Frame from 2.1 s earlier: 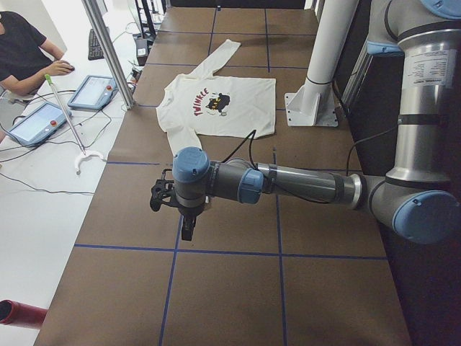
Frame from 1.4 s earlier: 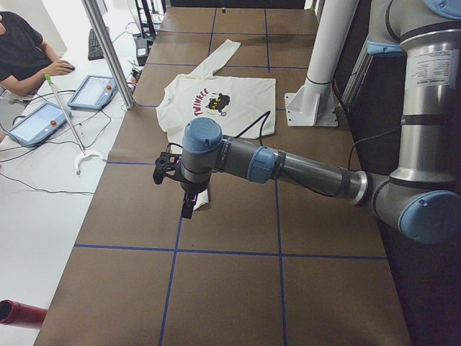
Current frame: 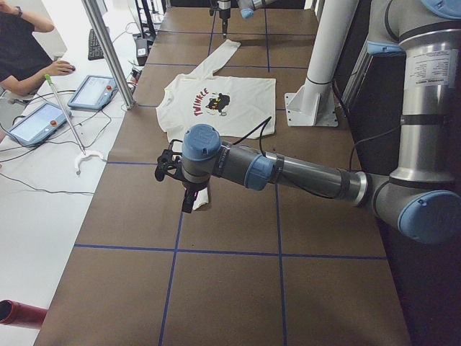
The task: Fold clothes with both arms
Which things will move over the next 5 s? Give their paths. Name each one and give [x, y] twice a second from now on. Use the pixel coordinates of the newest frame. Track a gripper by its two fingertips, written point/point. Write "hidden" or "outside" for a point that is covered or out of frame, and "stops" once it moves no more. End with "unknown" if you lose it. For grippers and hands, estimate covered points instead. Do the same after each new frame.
robot's right gripper: [224, 39]/[225, 35] [225, 41]/[225, 37] [226, 42]/[227, 39] [226, 41]/[226, 40] [218, 40]/[218, 40] [206, 58]/[206, 58] [203, 97]/[203, 96] [203, 119]/[203, 118] [197, 122]/[197, 122] [189, 119]/[194, 116] [187, 93]/[195, 90]

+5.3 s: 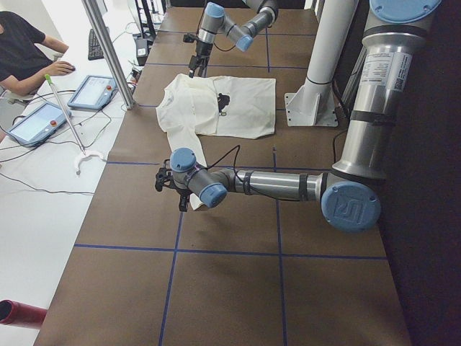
cream long-sleeve shirt: [213, 112] [213, 112] [213, 112] [213, 112] [213, 112] [214, 108] [215, 106] stops
robot's left gripper: [185, 209]/[189, 191] [190, 212]/[192, 198] [194, 208]/[195, 200] [194, 189]/[194, 188] [191, 150]/[191, 150] [194, 97]/[194, 96] [204, 66]/[204, 66] [216, 65]/[216, 64] [213, 64]/[212, 56] [209, 82]/[209, 73] [209, 93]/[210, 86]
robot's right gripper: [192, 76]/[200, 75] [198, 68]/[205, 67] [198, 69]/[205, 68] [199, 69]/[206, 68] [199, 60]/[205, 59] [204, 49]/[208, 46] [210, 36]/[213, 33] [212, 30]/[215, 28] [213, 33]/[216, 31] [227, 58]/[231, 55] [255, 81]/[259, 77]

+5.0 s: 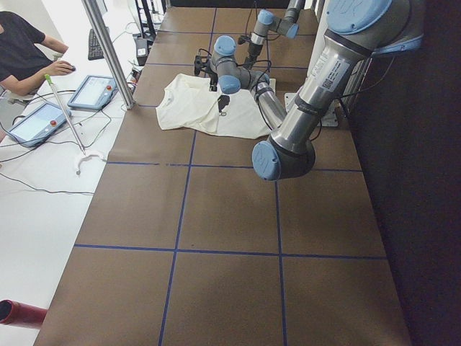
robot's left gripper: [210, 93]/[210, 86] [209, 95]/[210, 87] [210, 96]/[210, 88] [210, 98]/[210, 89] [213, 106]/[213, 96] [236, 122]/[234, 112] [255, 127]/[252, 118] [271, 129]/[269, 122] [275, 128]/[273, 122] [273, 121]/[273, 121] [260, 104]/[260, 104]
robot's right gripper: [254, 81]/[259, 77] [266, 83]/[270, 78] [270, 81]/[274, 76] [272, 82]/[274, 79] [273, 79]/[274, 79] [273, 72]/[273, 72] [272, 71]/[272, 71] [272, 71]/[272, 71] [272, 71]/[272, 71] [272, 71]/[272, 71] [263, 67]/[263, 66]

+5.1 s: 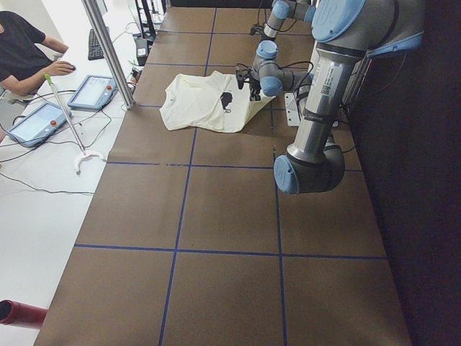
cream long-sleeve shirt: [214, 100] [206, 101] [199, 101] [193, 102] [192, 102] [192, 102] [192, 102] [192, 102] [192, 102] [193, 102] [198, 101]
robot's left gripper: [252, 100]/[252, 100] [216, 101]/[216, 101] [187, 112]/[187, 112] [176, 120]/[176, 120] [172, 123]/[172, 123] [169, 125]/[169, 121] [168, 123]/[168, 116] [170, 120]/[170, 113] stops
robot's right gripper: [256, 64]/[256, 64] [220, 61]/[220, 60] [192, 62]/[192, 62] [183, 65]/[184, 65] [182, 67]/[182, 66] [183, 69]/[185, 67] [200, 68]/[205, 64] [210, 75]/[216, 70] [214, 75]/[219, 71] [218, 75]/[219, 74] [223, 73]/[223, 73]

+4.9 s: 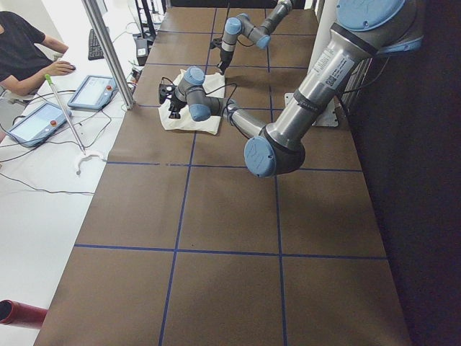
cream long-sleeve shirt: [193, 102] [211, 98] [228, 94] [246, 90] [247, 89] [247, 89] [247, 89] [244, 91] [239, 94] [229, 98] [218, 102]
robot's left gripper: [170, 118]/[170, 111] [171, 115]/[171, 108] [179, 106]/[179, 99] [207, 109]/[205, 101] [225, 119]/[222, 110] [226, 121]/[223, 112] [224, 121]/[222, 115] [220, 119]/[220, 118] [199, 121]/[199, 120] [166, 114]/[166, 114] [168, 103]/[168, 97]
robot's right gripper: [221, 75]/[221, 75] [238, 62]/[238, 62] [280, 66]/[280, 65] [272, 67]/[275, 64] [243, 61]/[249, 57] [237, 59]/[244, 55] [237, 59]/[244, 55] [237, 60]/[243, 56] [236, 60]/[243, 56] [235, 59]/[242, 56] [230, 65]/[237, 62]

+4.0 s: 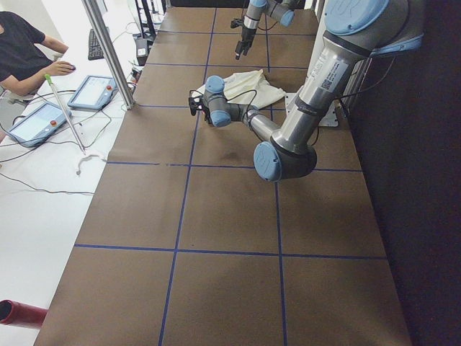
cream long-sleeve shirt: [239, 94] [229, 98] [218, 103] [210, 106] [210, 106] [210, 106] [210, 106] [211, 105] [215, 102] stops
robot's left gripper: [197, 121]/[197, 120] [165, 114]/[165, 113] [169, 103]/[169, 97] [186, 101]/[186, 94] [188, 101]/[188, 93] stops
robot's right gripper: [236, 60]/[243, 56] [235, 59]/[242, 56] [230, 66]/[237, 62] [225, 79]/[231, 74] [234, 88]/[236, 82] [242, 92]/[242, 88] [244, 91]/[244, 90] [243, 87]/[243, 87] [246, 82]/[246, 81] [246, 84]/[246, 78] [246, 87]/[245, 80]

